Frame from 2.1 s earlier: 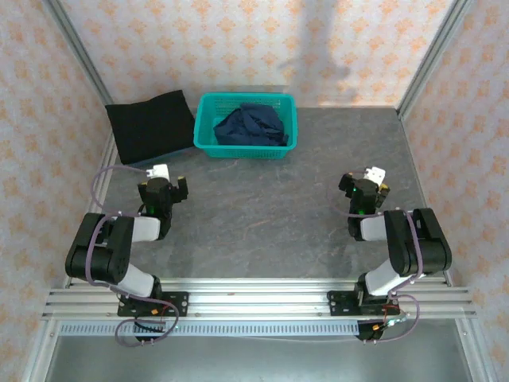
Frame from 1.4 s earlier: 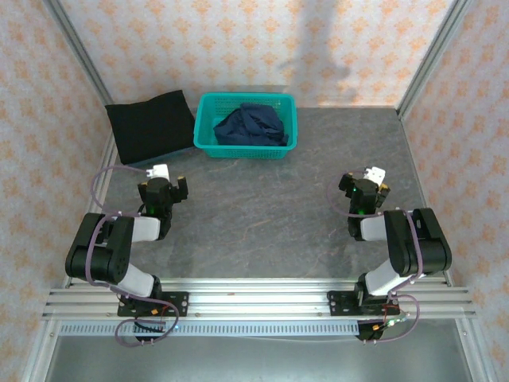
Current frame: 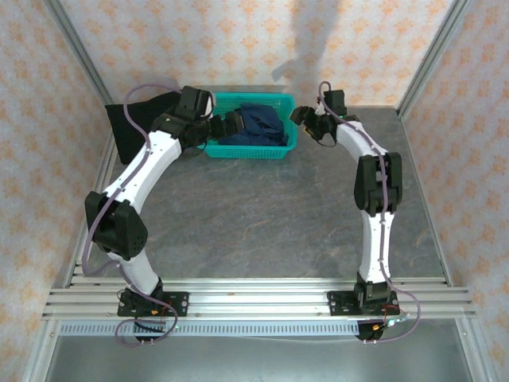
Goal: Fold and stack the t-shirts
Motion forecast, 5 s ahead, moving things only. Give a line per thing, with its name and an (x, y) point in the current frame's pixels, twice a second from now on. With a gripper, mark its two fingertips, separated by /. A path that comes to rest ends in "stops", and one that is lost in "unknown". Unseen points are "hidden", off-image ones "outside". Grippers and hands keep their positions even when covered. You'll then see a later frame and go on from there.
navy blue t-shirt: (251, 127) (250, 152) (248, 177) (248, 186) (233, 89) (240, 151) (254, 193) (254, 193) (254, 193) (254, 193) (259, 189)
teal plastic basket: (246, 124) (245, 149) (245, 173) (249, 178) (305, 149) (357, 133) (379, 126) stops
robot's left gripper: (211, 133)/(237, 125) (218, 135)/(243, 126) (231, 160)/(257, 156) (247, 171)/(248, 171) (223, 71)/(224, 71) (253, 149)/(255, 149) (231, 153)/(259, 147) (184, 193)/(211, 183) (200, 206)/(219, 196) (210, 202)/(224, 193) (215, 197)/(215, 197)
robot's right gripper: (291, 119)/(303, 129) (291, 137)/(292, 138) (291, 181)/(293, 182) (294, 186)/(296, 187) (339, 174)/(341, 176) (379, 170)/(379, 173) (385, 156)/(385, 164) (363, 146)/(369, 171) (277, 197)/(296, 205) (267, 208)/(283, 210) (280, 193)/(280, 193)

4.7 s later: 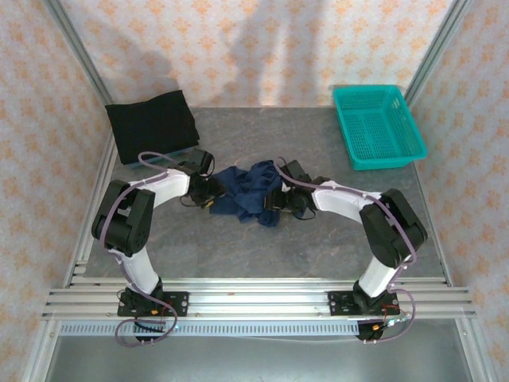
navy blue t-shirt: (254, 193) (263, 185) (264, 187) (260, 196) (255, 204) (256, 206) (257, 205) (258, 205) (263, 209) (273, 208) (265, 171)
robot's left gripper: (213, 200)/(222, 194) (204, 196)/(204, 196) (176, 177)/(176, 177) (170, 201)/(179, 195) (159, 219)/(180, 201) (162, 231)/(182, 215) (164, 230)/(176, 219) (169, 221)/(181, 207) (180, 219)/(191, 206) (185, 206)/(185, 206) (153, 141)/(153, 141)
robot's right gripper: (269, 204)/(280, 206) (293, 180)/(293, 180) (331, 173)/(332, 173) (339, 208)/(350, 218) (291, 204)/(306, 211) (260, 210)/(275, 213) (271, 206)/(271, 206) (289, 189)/(290, 189) (311, 195)/(312, 195) (325, 185)/(325, 185) (360, 119)/(360, 119)

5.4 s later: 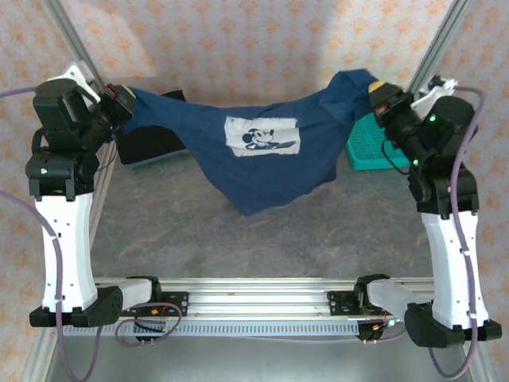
navy blue t-shirt: (258, 141) (290, 110) (253, 150) (248, 168) (245, 179) (245, 179) (245, 179) (245, 179) (246, 176) (251, 168) (258, 169)
robot's left gripper: (127, 92)/(127, 92) (175, 32)/(175, 32) (126, 133)/(140, 111) (137, 197)/(158, 177) (159, 254)/(180, 238) (173, 253)/(190, 238) (174, 249)/(188, 233) (178, 244)/(188, 232) (183, 229)/(183, 229) (154, 179)/(154, 179) (152, 234)/(169, 219)
robot's right gripper: (374, 86)/(374, 87) (375, 1)/(375, 1) (218, 176)/(224, 177) (239, 183)/(261, 189) (316, 187)/(334, 199) (313, 170)/(326, 180) (308, 161)/(319, 171) (312, 160)/(321, 169) (313, 158)/(314, 159) (339, 126)/(339, 126) (365, 191)/(365, 192)

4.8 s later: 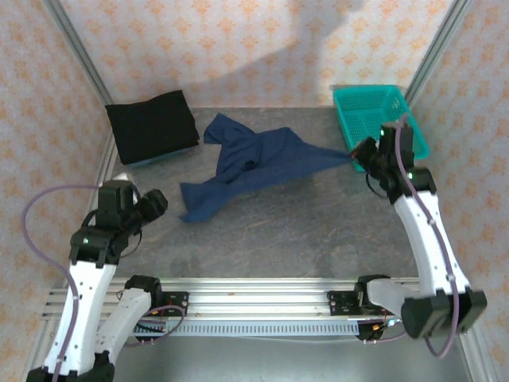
navy blue t-shirt: (255, 164) (263, 175) (269, 185) (269, 185) (269, 185) (268, 183) (262, 176) (261, 174) (273, 169) (260, 135) (254, 82)
robot's left gripper: (143, 207)/(160, 197) (163, 238)/(179, 224) (178, 234)/(190, 228) (181, 224)/(192, 220) (187, 223)/(196, 221) (194, 224)/(195, 224) (159, 191)/(159, 191) (137, 151)/(137, 151) (127, 82)/(127, 82) (146, 33)/(146, 33) (117, 3)/(117, 3)
robot's right gripper: (360, 149)/(360, 149) (367, 204)/(367, 204) (368, 203)/(368, 203) (369, 204)/(369, 204) (369, 204)/(370, 204) (370, 204)/(370, 204) (375, 181)/(376, 182) (389, 152)/(389, 152) (405, 109)/(405, 109) (372, 68)/(372, 68) (398, 27)/(398, 27)

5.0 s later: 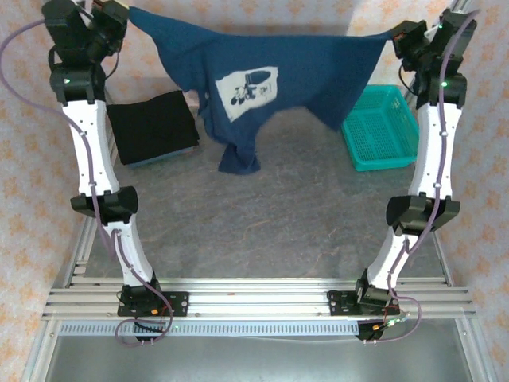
navy blue t-shirt: (254, 80) (260, 122) (258, 176) (258, 176) (258, 177) (261, 185) (263, 193) (264, 195) stops
robot's left gripper: (121, 6)/(121, 6) (156, 126)/(156, 126) (136, 252)/(155, 229) (173, 203)/(187, 192) (184, 222)/(191, 218) (175, 235)/(181, 231) (168, 259)/(174, 253) (165, 255)/(178, 238) (171, 271)/(185, 260) (179, 272)/(185, 268) (192, 256)/(192, 256)
robot's right gripper: (394, 29)/(394, 29) (374, 138)/(374, 139) (360, 207)/(373, 227) (336, 198)/(346, 214) (334, 208)/(338, 213) (341, 215)/(347, 221) (349, 213)/(356, 220) (354, 206)/(366, 218) (357, 218)/(369, 232) (358, 224)/(370, 239) (351, 235)/(361, 249)

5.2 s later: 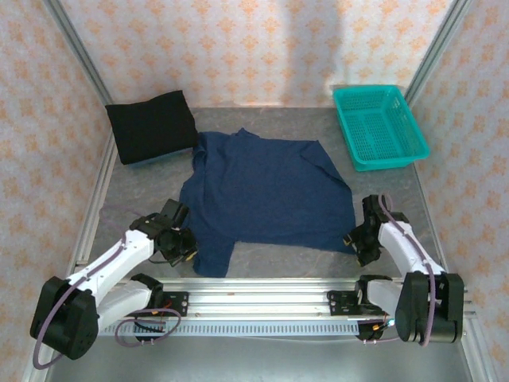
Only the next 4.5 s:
navy blue t-shirt: (262, 197) (266, 201) (264, 199) (263, 201) (266, 192) (266, 190) (266, 188) stops
robot's left gripper: (193, 253)/(193, 253) (192, 248)/(192, 248) (179, 251)/(179, 251) (173, 243)/(173, 243) (187, 208)/(187, 208) (186, 187)/(186, 187) (194, 168)/(194, 168) (201, 163)/(201, 163) (210, 152)/(213, 151) (173, 153)/(202, 143)
robot's right gripper: (349, 245)/(358, 259) (354, 255)/(356, 259) (358, 244)/(358, 244) (360, 247)/(361, 247) (360, 227)/(360, 227) (359, 219)/(359, 219) (358, 217)/(358, 217) (357, 213)/(357, 214) (355, 205)/(361, 210) (357, 197)/(374, 214)

